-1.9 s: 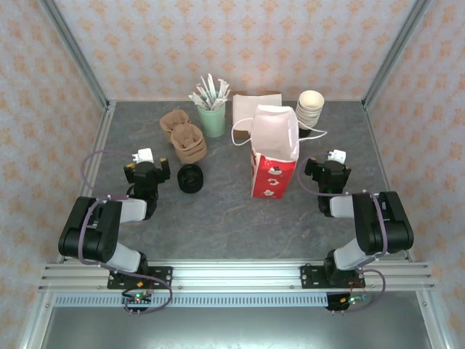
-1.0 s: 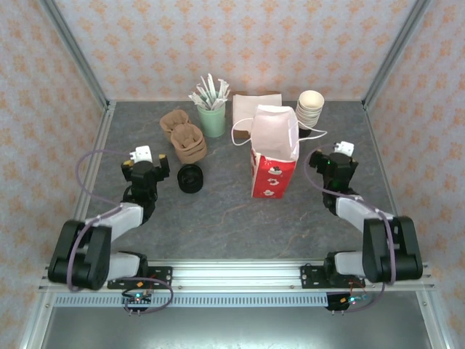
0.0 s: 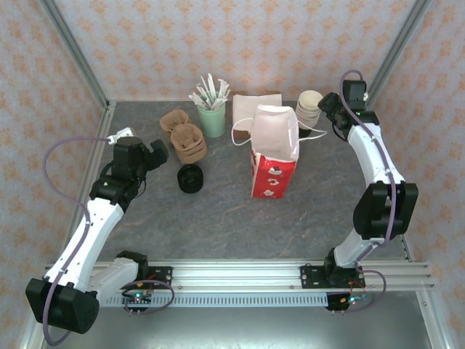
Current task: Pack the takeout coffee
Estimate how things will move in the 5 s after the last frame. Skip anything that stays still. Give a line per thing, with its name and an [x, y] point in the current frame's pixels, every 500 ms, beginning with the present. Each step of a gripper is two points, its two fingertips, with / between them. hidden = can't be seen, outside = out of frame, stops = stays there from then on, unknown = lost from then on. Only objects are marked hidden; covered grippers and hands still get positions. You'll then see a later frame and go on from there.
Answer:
green paper cup: [310, 107] [310, 107] [308, 106] [306, 105] [308, 104] [318, 98] [338, 100] [330, 148] [303, 195] [257, 212] [216, 205]
robot's left gripper: [131, 157]/[158, 145] [138, 157]/[164, 146] [139, 158]/[165, 147] [138, 158]/[165, 147] [138, 158]/[165, 148] [137, 159]/[164, 148] [136, 161]/[162, 150] [138, 161]/[165, 151] [142, 171]/[168, 161] [147, 180]/[172, 170] [158, 185]/[179, 176]
robot's right gripper: [326, 103]/[338, 114] [317, 98]/[326, 108] [317, 97]/[322, 103] [319, 98]/[320, 100] [322, 103]/[323, 103] [333, 94]/[334, 94] [355, 97]/[355, 98] [355, 148]/[356, 149] [318, 197]/[318, 198] [272, 203]/[272, 203] [227, 195]/[227, 195]

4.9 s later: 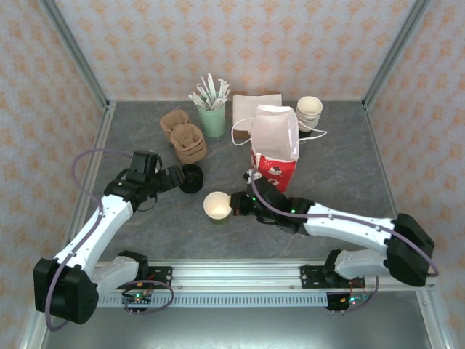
green paper cup: [217, 207] [211, 195] stops
black cup lid: [190, 177] [190, 177] [190, 177] [191, 177] [192, 175] [194, 172] [194, 167] [193, 163] [194, 164] [197, 162] [219, 164]
robot's left gripper: [155, 184]/[177, 175] [168, 182]/[181, 176] [174, 179]/[183, 175] [177, 176]/[182, 173] [178, 177]/[184, 175] [181, 175]/[183, 174] [179, 167]/[182, 166] [178, 167]/[180, 167] [179, 166]/[181, 166] [170, 161]/[185, 161] [183, 154]/[198, 171]
robot's right gripper: [231, 198]/[232, 198] [224, 187]/[224, 187] [226, 188]/[226, 188] [219, 183]/[229, 183] [221, 177]/[231, 178] [222, 175]/[232, 176] [206, 158]/[216, 160] [197, 158]/[209, 159] [201, 159]/[207, 159] [208, 156]/[208, 156] [231, 158]/[232, 158]

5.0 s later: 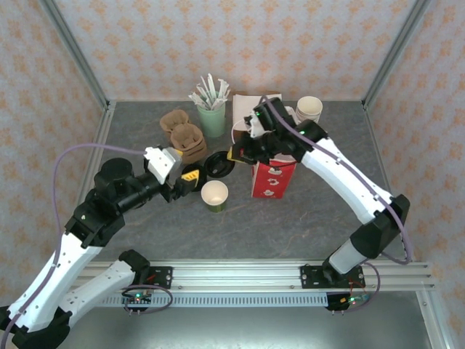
black cup lid: [219, 164] [225, 171] [226, 172] [224, 174] [217, 179] [210, 185] [207, 188] [211, 190] [212, 190] stops
red paper bag: [274, 151] [274, 151] [274, 151] [274, 151] [274, 151] [274, 151] [275, 151] [284, 146] stops
robot's left gripper: [183, 154]/[198, 170] [204, 161]/[213, 186] [211, 169]/[215, 183] [213, 174]/[215, 180] [211, 172]/[212, 174] [201, 180]/[203, 181] [198, 191]/[200, 190] [201, 192]/[202, 191] [201, 194]/[204, 192] [200, 196]/[204, 194] [200, 198]/[204, 195]
robot's right gripper: [231, 158]/[232, 158] [238, 164]/[238, 164] [238, 168]/[238, 168] [238, 166]/[238, 166] [240, 160]/[248, 165] [235, 175]/[243, 178] [225, 181]/[234, 184] [239, 175]/[248, 177] [222, 177]/[232, 180] [220, 179]/[231, 183] [220, 181]/[231, 185]

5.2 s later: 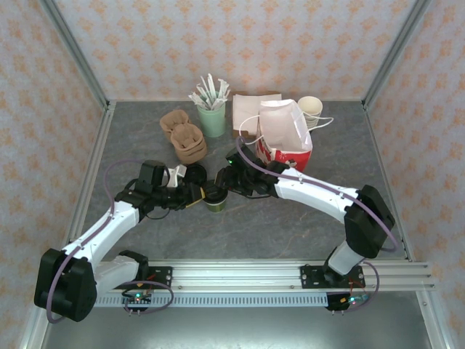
robot's left gripper: [200, 199]/[204, 196] [197, 199]/[206, 195] [198, 194]/[208, 189] [201, 196]/[211, 192] [203, 196]/[211, 192] [203, 195]/[211, 192] [201, 197]/[210, 193] [196, 193]/[210, 188] [178, 171]/[192, 163] [158, 149]/[168, 137] [156, 130]/[163, 119]
robot's right gripper: [220, 181]/[231, 185] [220, 182]/[231, 186] [222, 186]/[233, 189] [223, 189]/[233, 193] [223, 189]/[233, 192] [223, 190]/[230, 192] [220, 189]/[230, 192] [217, 188]/[228, 191] [215, 187]/[226, 190] [213, 182]/[224, 186] [220, 178]/[231, 182]

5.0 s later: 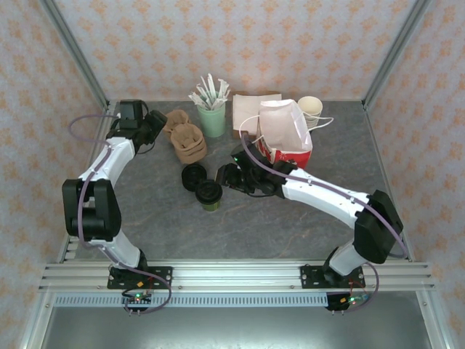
brown pulp cup carrier: [182, 129] [182, 129] [182, 129] [182, 129] [182, 129] [182, 129] [182, 129] [183, 129] [183, 127] [181, 117] [185, 102]
robot's left gripper: [156, 130]/[163, 120] [156, 131]/[163, 120] [159, 129]/[163, 121] [160, 127]/[165, 118] [160, 127]/[165, 118] [162, 127]/[167, 119] [161, 132]/[167, 123] [164, 128]/[168, 120] [166, 124]/[167, 122] [162, 106]/[162, 106] [169, 82]/[169, 82]
robot's right gripper: [219, 178]/[231, 182] [224, 175]/[236, 179] [226, 174]/[238, 178] [228, 172]/[240, 176] [229, 173]/[241, 177] [231, 175]/[242, 179] [231, 175]/[243, 179] [231, 175]/[243, 179] [231, 175]/[243, 179] [229, 161]/[240, 165] [235, 130]/[246, 131]

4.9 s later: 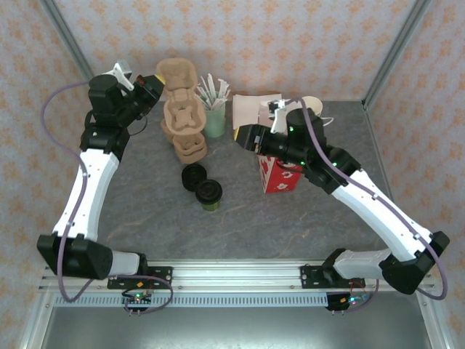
brown pulp cup carrier: [181, 97] [199, 124] [203, 132] [207, 131] [229, 134] [238, 150] [239, 155] [238, 155] [236, 152] [234, 150] [235, 148]
robot's left gripper: [162, 80]/[162, 80] [182, 101]/[182, 101] [185, 109]/[186, 109] [184, 113]/[190, 110] [191, 110]/[208, 130] [232, 137]/[239, 163] [236, 143]/[241, 165] [238, 152]/[240, 166] [238, 154]/[241, 164] [231, 144]/[234, 152] [231, 141]/[235, 149]
robot's right gripper: [236, 133]/[247, 135] [223, 137]/[231, 135] [215, 151]/[219, 149] [220, 153]/[221, 153] [247, 149]/[247, 149] [254, 168]/[254, 168] [254, 172]/[254, 172] [253, 174]/[254, 174] [257, 172]/[264, 171] [312, 132]/[324, 135] [301, 115]/[316, 117]

